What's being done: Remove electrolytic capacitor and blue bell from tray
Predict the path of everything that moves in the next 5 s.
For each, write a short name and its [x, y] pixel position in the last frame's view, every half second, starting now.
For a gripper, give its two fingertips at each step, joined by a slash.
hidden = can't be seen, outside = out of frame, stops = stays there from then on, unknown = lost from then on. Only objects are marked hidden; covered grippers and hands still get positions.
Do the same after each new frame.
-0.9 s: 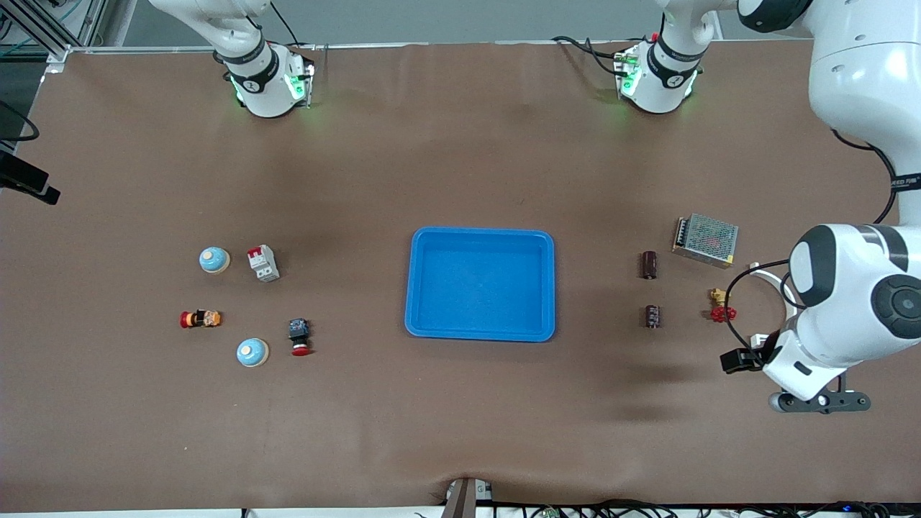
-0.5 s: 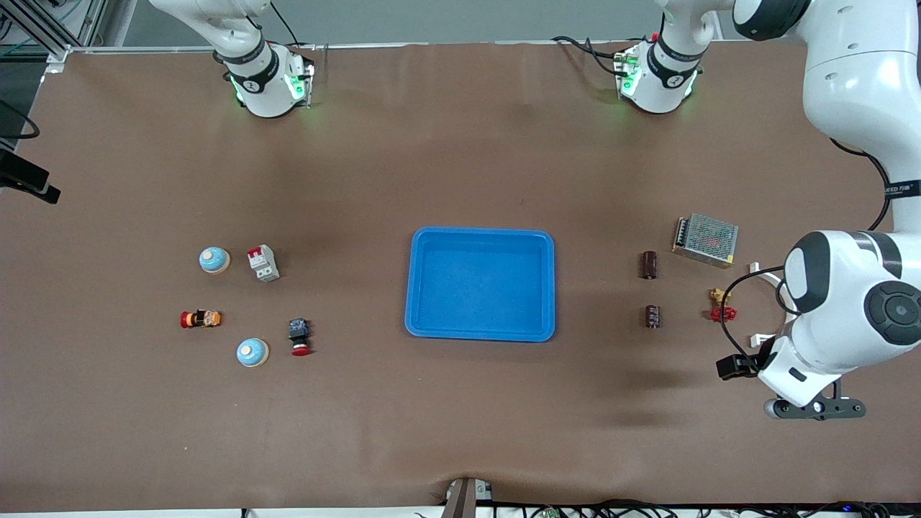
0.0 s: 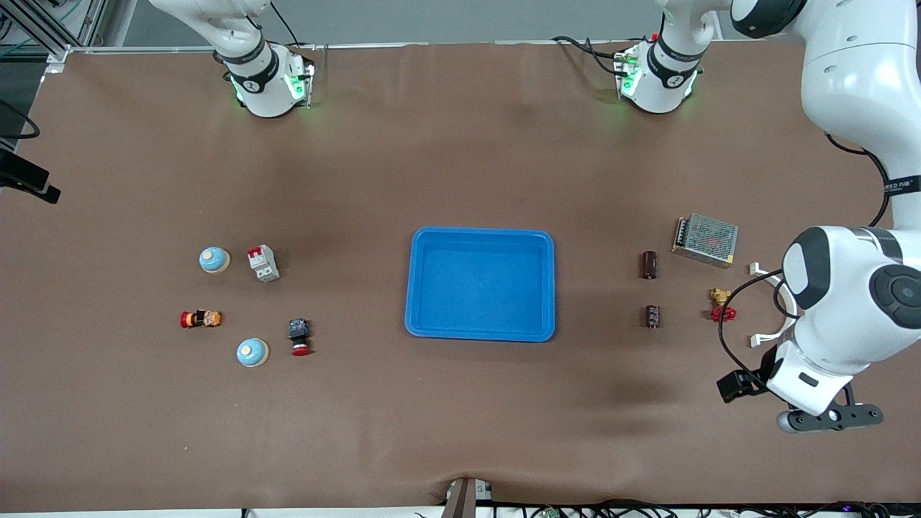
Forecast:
robot's left gripper: [727, 400]/[776, 394] [755, 470]/[804, 462] [747, 479]/[797, 476] [741, 483]/[790, 480] [737, 481]/[785, 479] [729, 464]/[777, 459] [743, 414]/[799, 411] [741, 350]/[798, 348] [792, 268]/[856, 270] [797, 197]/[863, 200] [796, 164]/[862, 167]

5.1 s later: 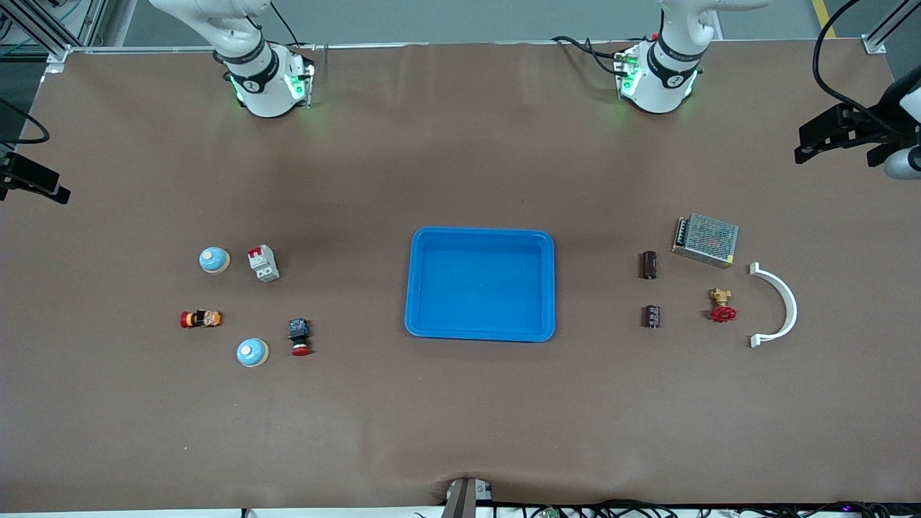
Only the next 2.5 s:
robot's left gripper: [797, 160]/[863, 163] [781, 176]/[842, 179] [784, 169]/[846, 174] [788, 171]/[849, 176] [786, 184]/[847, 189] [790, 190]/[853, 195]

